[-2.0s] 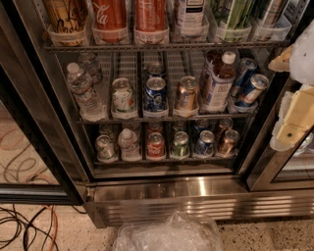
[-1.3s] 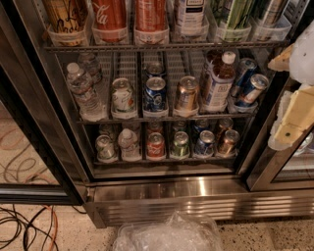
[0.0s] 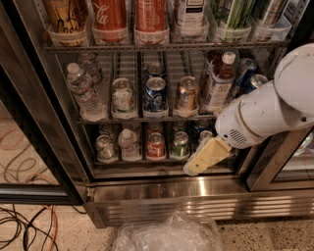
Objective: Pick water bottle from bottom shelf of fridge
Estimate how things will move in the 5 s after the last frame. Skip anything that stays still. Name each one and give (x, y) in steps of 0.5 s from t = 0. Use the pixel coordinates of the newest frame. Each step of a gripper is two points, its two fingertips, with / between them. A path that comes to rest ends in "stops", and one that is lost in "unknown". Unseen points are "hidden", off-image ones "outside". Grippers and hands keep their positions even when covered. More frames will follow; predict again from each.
robot gripper with yellow fingers: (187, 173)/(214, 113) (185, 174)/(213, 115) (169, 188)/(203, 134) (152, 199)/(193, 152) (144, 197)/(189, 155) (138, 197)/(184, 158) (132, 197)/(179, 161) (126, 199)/(176, 169) (123, 196)/(175, 171) (120, 194)/(172, 169) (111, 188)/(164, 166)

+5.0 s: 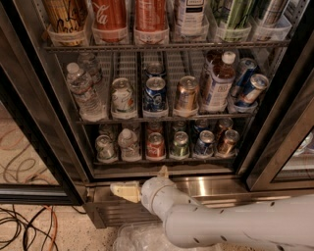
robot gripper with yellow fingers: (111, 188)/(164, 166) (101, 180)/(155, 162) (100, 175)/(154, 160) (102, 170)/(156, 158) (102, 166)/(155, 157) (102, 163)/(154, 157) (105, 160)/(150, 157) (112, 158)/(150, 155) (117, 153)/(148, 151) (115, 148)/(144, 146) (115, 144)/(139, 143)

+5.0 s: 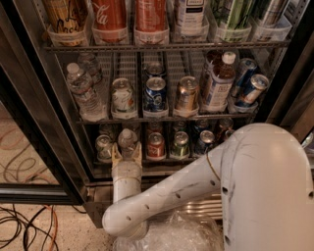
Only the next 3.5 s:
clear plastic water bottle: (128, 144) (128, 142) (128, 142) (128, 142) (130, 141) (131, 142) (131, 149) (134, 152)
robot gripper with yellow fingers: (115, 144)/(139, 143) (115, 143)/(139, 142) (116, 143)/(139, 142) (118, 144)/(139, 143) (119, 142)/(140, 142) (120, 143)/(141, 143) (119, 151)/(141, 151) (122, 153)/(143, 153)

